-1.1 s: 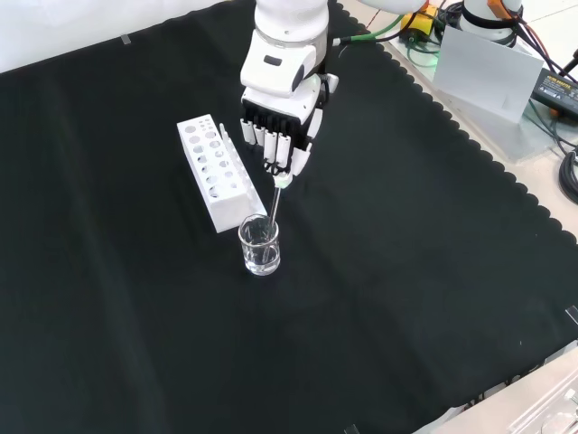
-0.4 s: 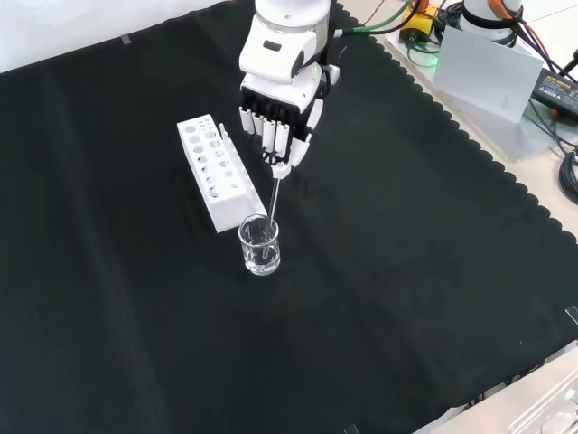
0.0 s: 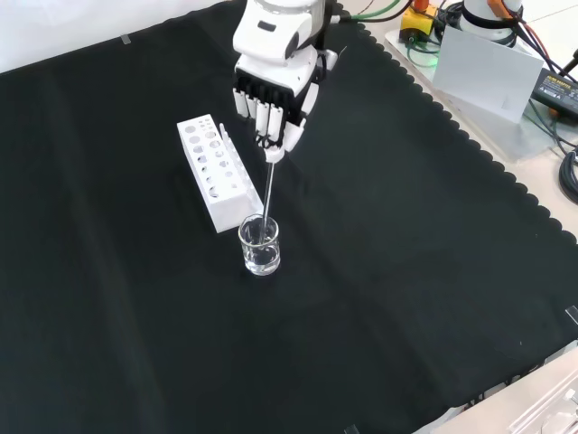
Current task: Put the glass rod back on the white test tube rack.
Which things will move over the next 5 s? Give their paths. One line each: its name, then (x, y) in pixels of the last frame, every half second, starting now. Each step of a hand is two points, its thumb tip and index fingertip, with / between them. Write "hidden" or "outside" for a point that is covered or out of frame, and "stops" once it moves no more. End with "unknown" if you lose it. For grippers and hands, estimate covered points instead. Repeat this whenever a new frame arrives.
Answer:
glass rod: (267, 194) (261, 168) (252, 133) (245, 127) (239, 120) (235, 118) (234, 121) (236, 126) stops
white five-fingered robot hand: (284, 150)/(274, 158) (279, 118)/(268, 125) (270, 80)/(258, 86) (261, 74)/(249, 81) (252, 69)/(240, 75) (246, 68)/(235, 74) (246, 72)/(234, 79) (248, 78)/(237, 84) (249, 82)/(238, 88) (247, 82)/(236, 88) (245, 83)/(234, 89)

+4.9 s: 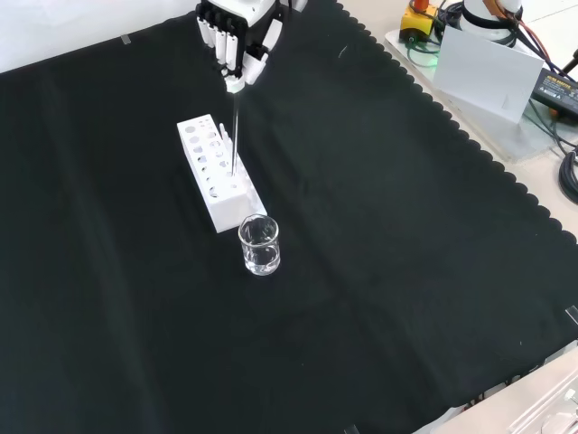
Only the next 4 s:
glass rod: (235, 129) (234, 131) (232, 131) (233, 141) (233, 151) (230, 159) (228, 162) stops
white five-fingered robot hand: (246, 82)/(234, 89) (244, 84)/(233, 91) (239, 83)/(228, 90) (239, 94)/(228, 102) (239, 108)/(228, 115) (234, 119)/(224, 126) (230, 125)/(220, 133) (231, 126)/(214, 135) (236, 117)/(193, 129)

